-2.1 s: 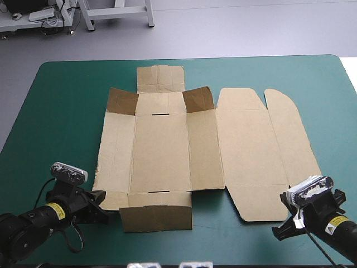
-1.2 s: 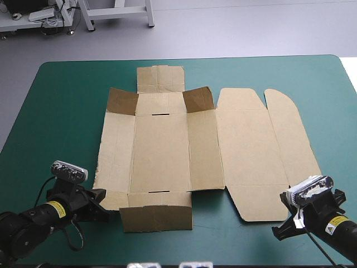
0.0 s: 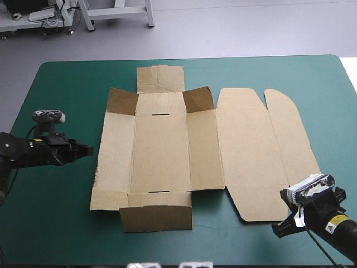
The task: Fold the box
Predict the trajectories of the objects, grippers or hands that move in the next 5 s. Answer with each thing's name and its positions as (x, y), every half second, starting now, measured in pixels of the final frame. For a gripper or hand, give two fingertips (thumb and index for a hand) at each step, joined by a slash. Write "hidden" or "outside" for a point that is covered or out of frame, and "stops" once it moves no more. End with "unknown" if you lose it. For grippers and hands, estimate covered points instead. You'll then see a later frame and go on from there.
brown cardboard box: (201, 151) (201, 151) (201, 151) (201, 151) (207, 151) stops
left gripper: (89, 150)/(93, 151) (67, 153)/(69, 157) (81, 164)/(85, 161) (103, 167)/(109, 160) (113, 172)/(118, 165) (106, 161)/(110, 156) (94, 147)/(97, 143) (89, 147)/(92, 145) (93, 164)/(96, 162) (101, 176)/(105, 171) (113, 179)/(119, 171)

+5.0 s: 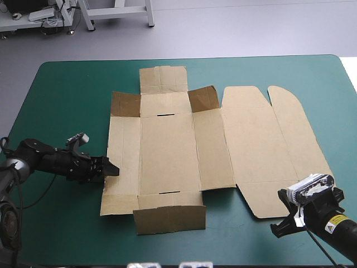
brown cardboard box: (210, 151) (210, 150) (211, 150) (211, 144) (207, 129) (223, 137) (216, 155) (213, 170) (206, 175) (200, 181) (196, 184)
left gripper: (114, 179)/(120, 171) (125, 171)/(129, 166) (127, 167)/(129, 165) (127, 153)/(129, 151) (128, 125)/(130, 123) (139, 117)/(142, 122) (157, 122)/(156, 128) (159, 132)/(159, 137) (155, 140)/(154, 145) (151, 149)/(149, 154) (149, 154)/(146, 160)
right gripper: (272, 227)/(279, 192) (272, 227)/(279, 192) (272, 227)/(279, 192) (272, 227)/(279, 192) (272, 225)/(279, 190) (271, 224)/(278, 188) (270, 211)/(279, 176) (269, 183)/(279, 150) (257, 146)/(267, 124) (245, 109)/(256, 98) (238, 84)/(249, 83)

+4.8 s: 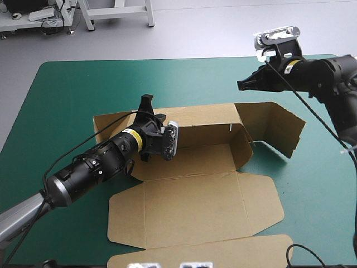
brown cardboard box: (196, 184) (197, 185) (195, 185) (192, 186) (190, 187) (189, 187) (188, 187) (188, 186) (189, 186) (191, 186) (195, 185)
left gripper: (148, 154)/(146, 160) (149, 155)/(146, 160) (149, 155)/(146, 161) (148, 156)/(145, 161) (148, 156)/(145, 161) (147, 156)/(144, 162) (146, 156)/(143, 162) (146, 156)/(143, 162) (151, 156)/(148, 161) (153, 157)/(150, 163) (165, 150)/(162, 161)
right gripper: (238, 85)/(248, 82) (238, 80)/(251, 84) (237, 90)/(251, 97) (235, 110)/(248, 115) (235, 130)/(245, 131) (237, 149)/(240, 138) (239, 167)/(236, 146) (240, 182)/(230, 156) (233, 181)/(222, 160) (230, 174)/(228, 150) (230, 168)/(233, 146)
hand on the left: outside outside outside outside outside outside outside (22, 25)/(20, 31) (32, 18)/(32, 29) outside outside
hand on the right: outside outside outside outside outside outside outside (23, 61)/(26, 66) (51, 52)/(53, 57) (127, 21)/(126, 31) outside

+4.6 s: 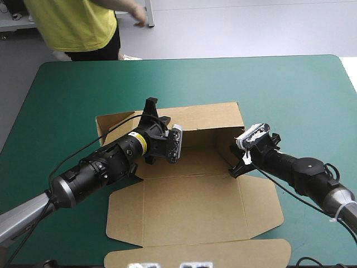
brown cardboard box: (191, 186) (195, 185) (200, 184) (204, 183) (209, 177) (207, 174) (205, 175) (205, 178) (207, 181) (212, 184) (215, 182)
left gripper: (153, 157)/(150, 163) (168, 148)/(165, 161) (183, 139)/(180, 159) (198, 130)/(195, 156) (174, 123)/(175, 149) (119, 118)/(123, 153) (68, 126)/(72, 131) (67, 128)/(71, 131) (69, 129)/(73, 132) (70, 127)/(73, 130) (72, 127)/(75, 130)
right gripper: (229, 172)/(230, 147) (230, 167)/(234, 146) (231, 161)/(237, 144) (232, 156)/(241, 142) (233, 148)/(241, 138) (230, 145)/(238, 136) (228, 146)/(237, 138) (237, 141)/(244, 133) (243, 137)/(250, 130) (243, 130)/(251, 129) (240, 117)/(249, 122)

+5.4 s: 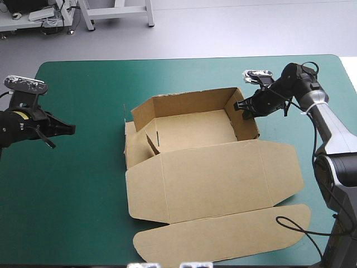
brown cardboard box: (212, 178) (212, 179) (212, 179) (213, 179) (215, 180) (218, 180) (222, 171) (224, 154) (218, 150) (218, 150) (223, 149)
left gripper: (72, 127)/(75, 130) (72, 127)/(75, 130) (72, 127)/(75, 130) (73, 128)/(77, 130) (75, 128)/(78, 131) (76, 128)/(79, 131) (78, 129)/(82, 132) (84, 133)/(87, 135) (98, 130)/(100, 133) (123, 125)/(124, 127) (132, 119)/(133, 121)
right gripper: (234, 106)/(244, 116) (233, 112)/(237, 124) (239, 91)/(235, 103) (232, 101)/(235, 110) (225, 111)/(235, 116) (221, 114)/(237, 117) (232, 104)/(246, 107) (252, 88)/(262, 90) (254, 83)/(263, 85) stops

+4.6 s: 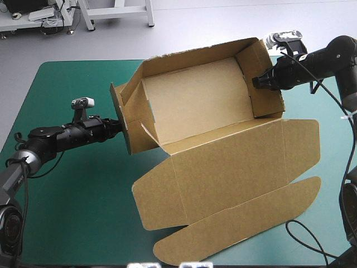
brown cardboard box: (218, 150) (224, 149) (229, 149) (231, 147) (233, 141) (231, 139) (219, 136) (207, 132) (199, 130) (198, 144) (200, 157)
left gripper: (128, 123)/(130, 126) (133, 118)/(134, 120) (138, 112)/(139, 114) (144, 104)/(145, 106) (151, 101)/(152, 103) (154, 94)/(155, 96) (150, 97)/(153, 95) (147, 100)/(152, 95) (142, 102)/(156, 97) (140, 102)/(154, 98) (137, 109)/(152, 106)
right gripper: (252, 82)/(261, 84) (255, 83)/(264, 85) (258, 83)/(267, 85) (257, 82)/(266, 84) (257, 78)/(266, 80) (255, 76)/(264, 78) (241, 75)/(252, 76) (229, 73)/(243, 75) (227, 73)/(241, 75) (219, 82)/(235, 85) (213, 91)/(229, 94)

